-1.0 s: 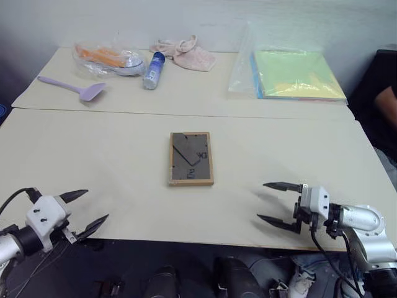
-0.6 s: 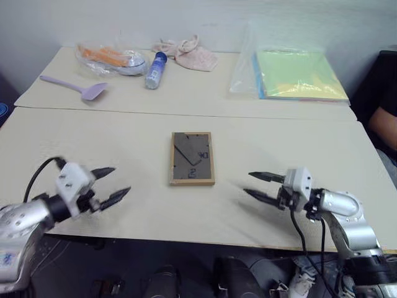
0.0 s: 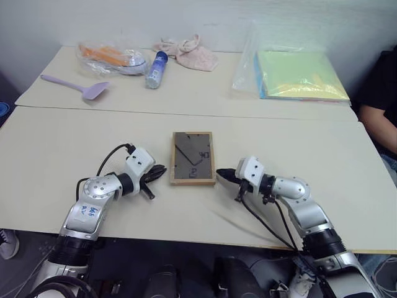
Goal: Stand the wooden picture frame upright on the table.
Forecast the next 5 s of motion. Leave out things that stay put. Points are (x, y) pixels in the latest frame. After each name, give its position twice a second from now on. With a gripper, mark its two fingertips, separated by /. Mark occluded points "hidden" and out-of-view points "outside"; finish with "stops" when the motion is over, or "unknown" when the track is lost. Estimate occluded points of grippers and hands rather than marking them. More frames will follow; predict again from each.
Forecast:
wooden picture frame: (192, 159) (192, 159) (192, 159) (192, 156) (192, 153) (194, 151) (195, 149) (191, 144) (189, 155) (195, 153) (208, 141)
left gripper: (165, 166)/(167, 169) (161, 177)/(164, 181) (169, 168)/(170, 169) (188, 163)/(185, 167) (193, 166)/(189, 168) (193, 168)/(189, 171) (193, 170)/(189, 173) (187, 162)/(183, 166) (184, 169)/(181, 172) (181, 169)/(179, 172) (142, 167)/(150, 174)
right gripper: (216, 170)/(216, 172) (214, 183)/(214, 184) (215, 172)/(215, 174) (213, 170)/(213, 172) (210, 164)/(209, 171) (205, 154)/(203, 170) (200, 145)/(197, 169) (220, 135)/(217, 165) (215, 137)/(213, 161) (206, 147)/(205, 159) (213, 140)/(209, 147)

